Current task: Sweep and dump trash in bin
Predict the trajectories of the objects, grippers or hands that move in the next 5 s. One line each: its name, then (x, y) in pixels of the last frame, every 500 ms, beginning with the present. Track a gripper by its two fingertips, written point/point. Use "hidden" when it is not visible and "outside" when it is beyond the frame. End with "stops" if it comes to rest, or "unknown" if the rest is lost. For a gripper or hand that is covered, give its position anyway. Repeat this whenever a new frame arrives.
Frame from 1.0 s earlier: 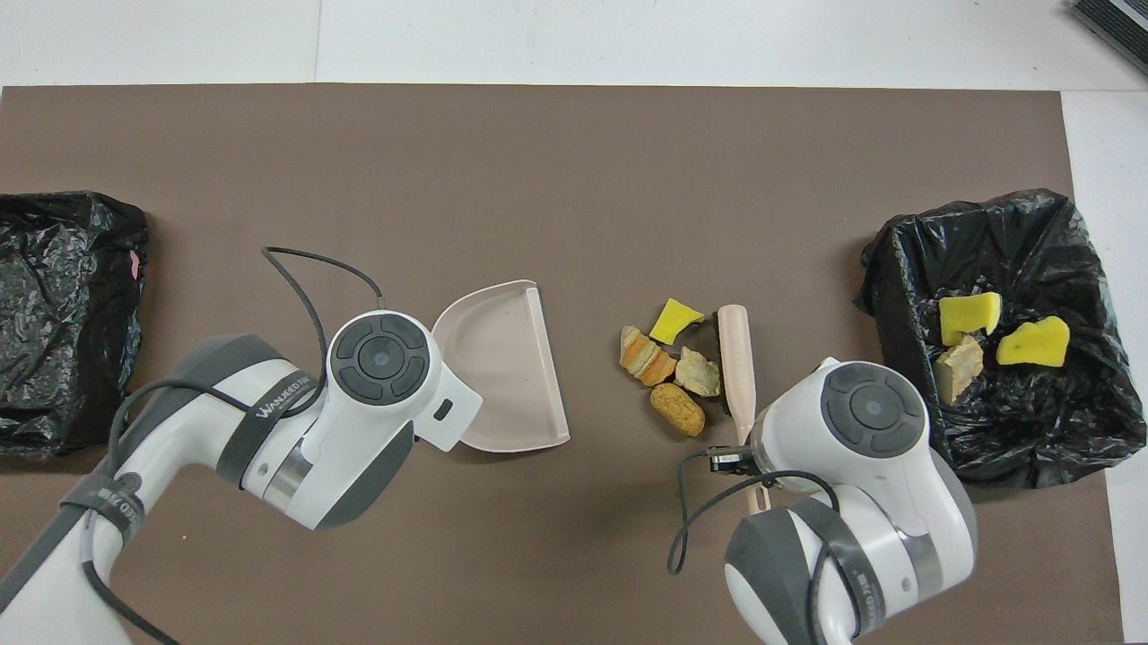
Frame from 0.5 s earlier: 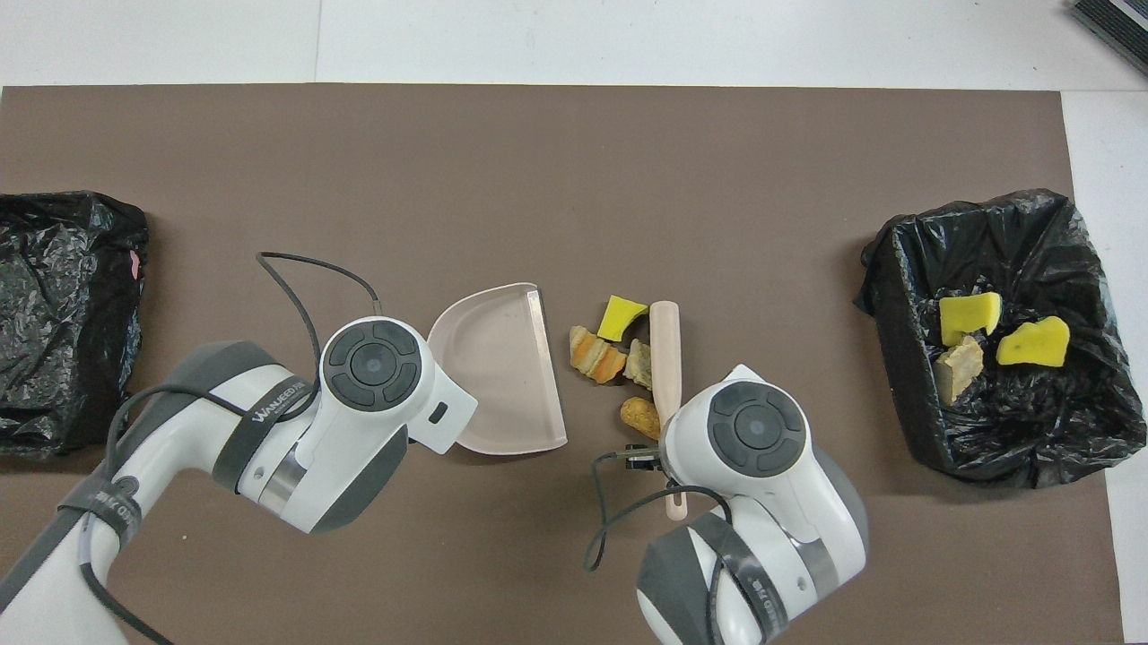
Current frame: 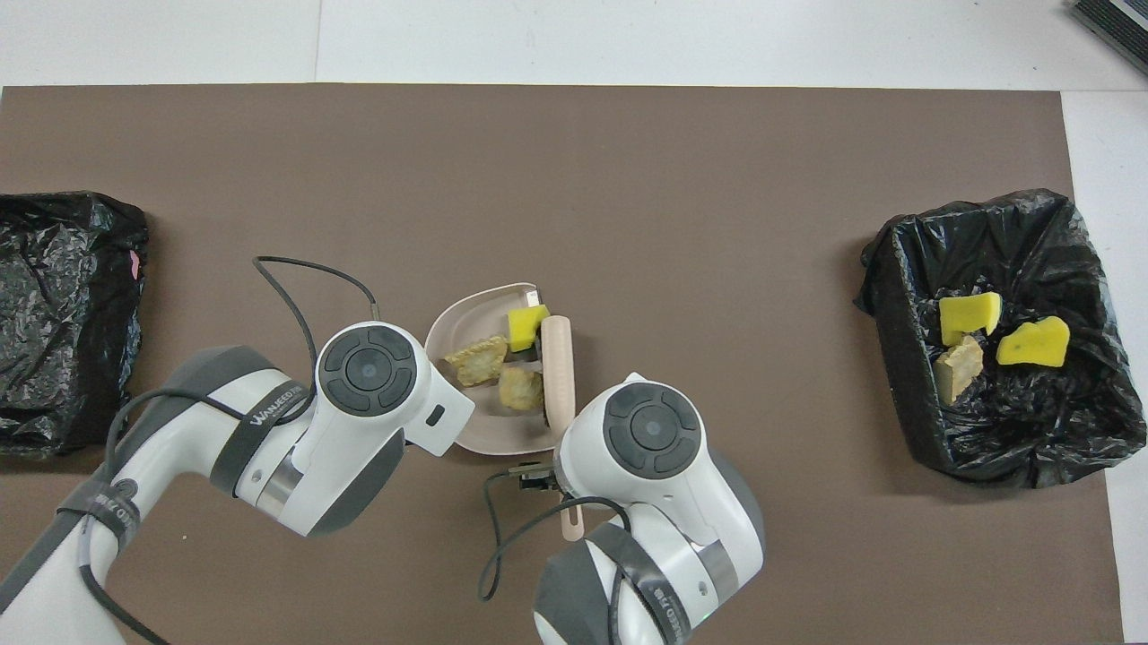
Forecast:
beige dustpan: (475, 374) (473, 374) (481, 389) (490, 407) (486, 412) (474, 411) (420, 387) (226, 332) (49, 313) (5, 319) hidden
beige hand brush: (563, 426) (612, 441) (657, 475) (647, 491) (574, 477) (569, 477) (593, 467) (544, 517) (541, 529) (551, 530) (551, 530)
yellow sponge piece: (526, 326) (509, 327) (511, 341) (520, 357) (518, 363) (503, 364) (450, 344) (262, 289) (108, 265) hidden (8, 283)
orange-striped bread chunk: (475, 360) (465, 353) (468, 363) (478, 380) (475, 385) (459, 382) (404, 360) (209, 303) (50, 281) hidden hidden
pale bread chunk: (520, 387) (503, 390) (502, 404) (509, 422) (497, 428) (476, 428) (415, 410) (215, 362) (57, 346) hidden hidden
brown nugget: hidden (633, 426) (637, 425) (607, 430) (534, 442) (508, 448) (447, 432) (251, 385) (99, 367) hidden (8, 377)
robot's left gripper: (398, 400)/(394, 378) (396, 399)/(392, 377) (403, 413)/(400, 391) (414, 435)/(410, 413) (405, 439)/(401, 417) (364, 420)/(362, 398) (231, 364)/(232, 341) outside outside outside outside
robot's right gripper: (563, 481)/(544, 482) (600, 499)/(579, 499) (679, 550)/(658, 543) (653, 542)/(633, 539) (557, 533)/(538, 533) (608, 521)/(588, 522) (573, 563)/(553, 566) (547, 587)/(524, 589) (599, 548)/(522, 552) (700, 463)/(614, 482) (889, 356)/(806, 391)

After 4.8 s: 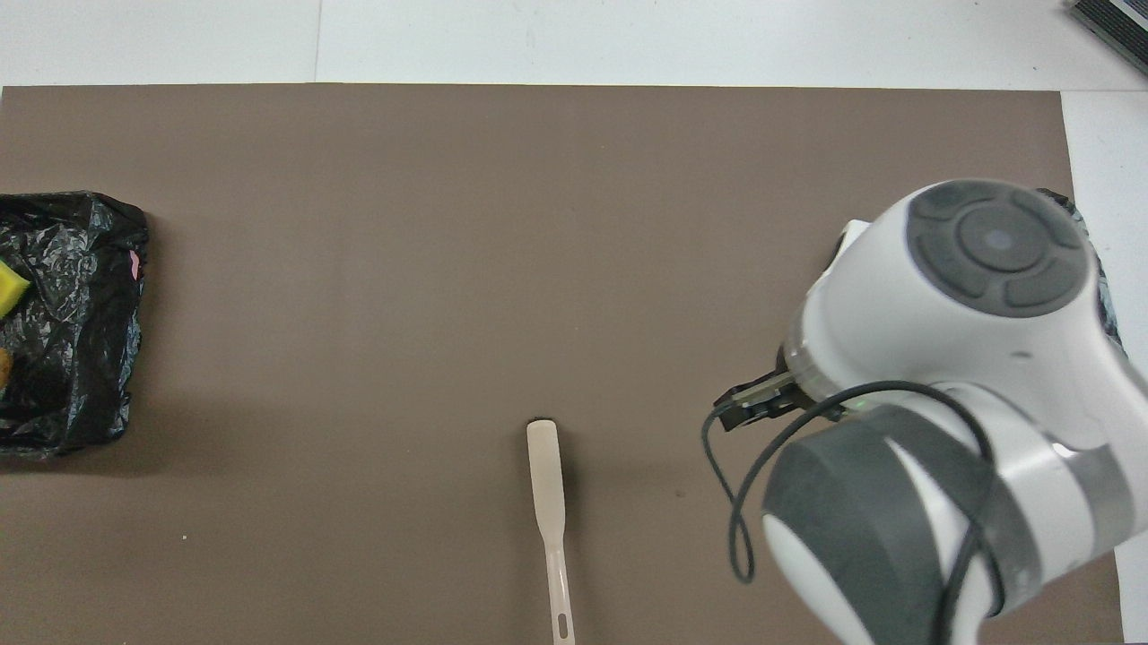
beige dustpan: hidden hidden hidden (169, 237) (365, 238) (489, 264) (516, 266) stops
brown nugget: (2, 367) (21, 397) (21, 398) (21, 398) hidden (21, 398) (21, 398) (21, 398) hidden hidden (21, 398)
robot's left gripper: outside outside outside (126, 283)/(113, 260) (376, 306)/(354, 299) (503, 330)/(481, 329) (534, 321)/(511, 323) (490, 270)/(420, 277) (323, 295)/(237, 287) (186, 325)/(73, 313) (144, 296)/(30, 283)
robot's right gripper: (822, 382)/(738, 414) (1007, 324)/(919, 354) (1086, 308)/(991, 317) (1069, 308)/(977, 315) stops

